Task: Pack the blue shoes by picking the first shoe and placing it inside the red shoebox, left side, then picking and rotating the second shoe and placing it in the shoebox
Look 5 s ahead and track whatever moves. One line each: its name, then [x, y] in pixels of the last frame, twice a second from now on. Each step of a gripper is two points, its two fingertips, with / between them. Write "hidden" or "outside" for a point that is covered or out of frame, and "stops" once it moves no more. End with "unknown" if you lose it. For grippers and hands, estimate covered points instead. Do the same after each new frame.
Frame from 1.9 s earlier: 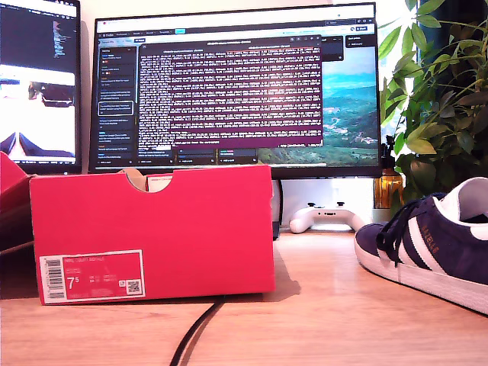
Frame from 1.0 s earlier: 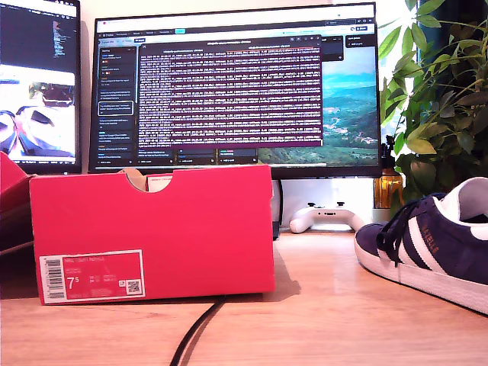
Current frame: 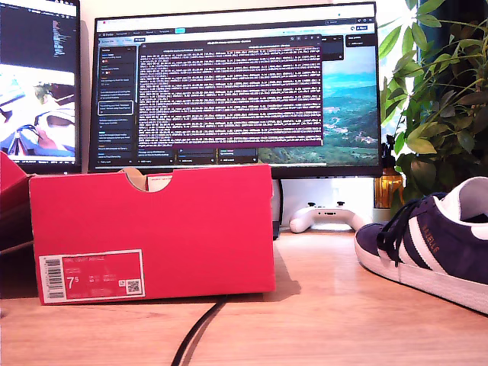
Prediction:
blue sneaker with white stripes: [438, 246] [438, 246] [438, 246] [438, 246] [438, 247] [438, 242] [372, 145] [293, 92] [223, 112] [159, 161] [131, 221]
right gripper: outside outside outside [431, 236]/[486, 217] [438, 269]/[485, 245] [437, 264]/[485, 242] [341, 139]/[385, 144] [261, 72]/[303, 93] [195, 93]/[236, 111] [132, 143]/[175, 155] [117, 201]/[148, 210]

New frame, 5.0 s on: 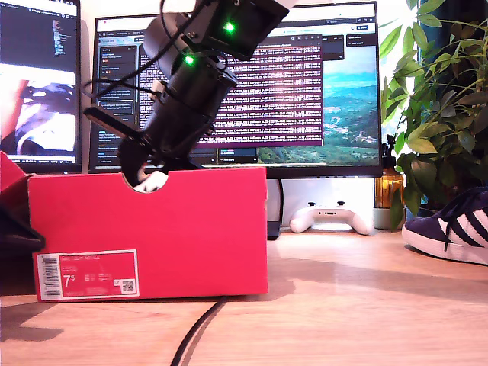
blue sneaker with white stripes: [131, 221] [126, 225] [122, 233] stops
left gripper: [43, 245]/[43, 239] [43, 247]/[42, 241] [38, 259]/[38, 252] [31, 281]/[29, 269] [22, 290]/[18, 279] [22, 290]/[18, 279] [22, 290]/[18, 279] [22, 290]/[18, 279] [22, 290]/[18, 279] [21, 297]/[13, 286] [21, 299]/[12, 287]
right gripper: [117, 201]/[148, 210] [109, 178]/[141, 194] [118, 120]/[153, 138] [202, 95]/[242, 109] [323, 99]/[354, 104] [358, 90]/[389, 88] [422, 92]/[441, 81] [486, 104]/[486, 85] outside outside outside

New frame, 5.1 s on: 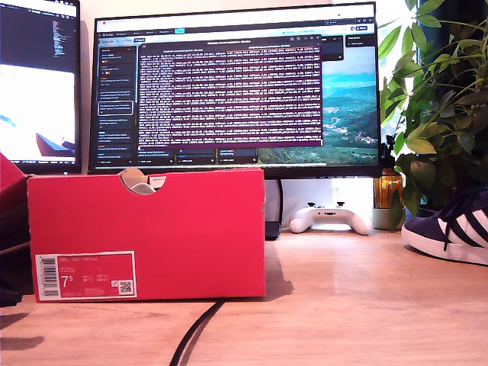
blue sneaker with white stripes: [462, 230] [450, 185] [439, 141] [407, 108] [345, 91] [283, 75] [235, 82] [220, 145] [221, 168] [215, 198] [209, 227]
left gripper: [21, 299]/[12, 287] [21, 299]/[12, 287] [21, 299]/[12, 287] [22, 297]/[13, 286] [25, 292]/[16, 281] [29, 287]/[20, 277] [36, 267]/[30, 259] [48, 230]/[46, 225] [53, 219]/[51, 214] stops
right gripper: outside outside outside outside outside outside [246, 60]/[266, 72] [223, 117]/[242, 130] [223, 138]/[241, 149] [216, 167]/[233, 177] [209, 196]/[224, 205]

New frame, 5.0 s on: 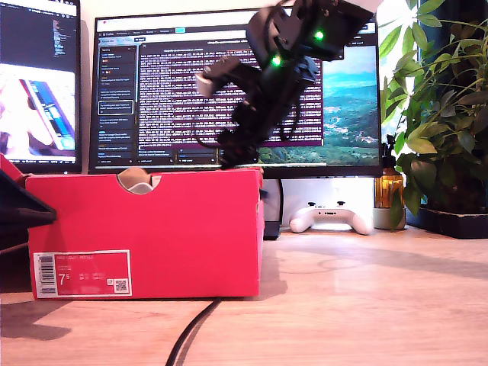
left gripper: [55, 217]/[53, 212] [48, 219]/[47, 213] [42, 221]/[40, 215] [38, 223]/[36, 216] outside outside outside outside outside outside outside
right gripper: [209, 196]/[224, 205] [219, 182]/[230, 187] [228, 169]/[235, 169] [262, 152]/[267, 149] [331, 130]/[336, 127] [400, 107]/[406, 105] outside outside outside outside outside

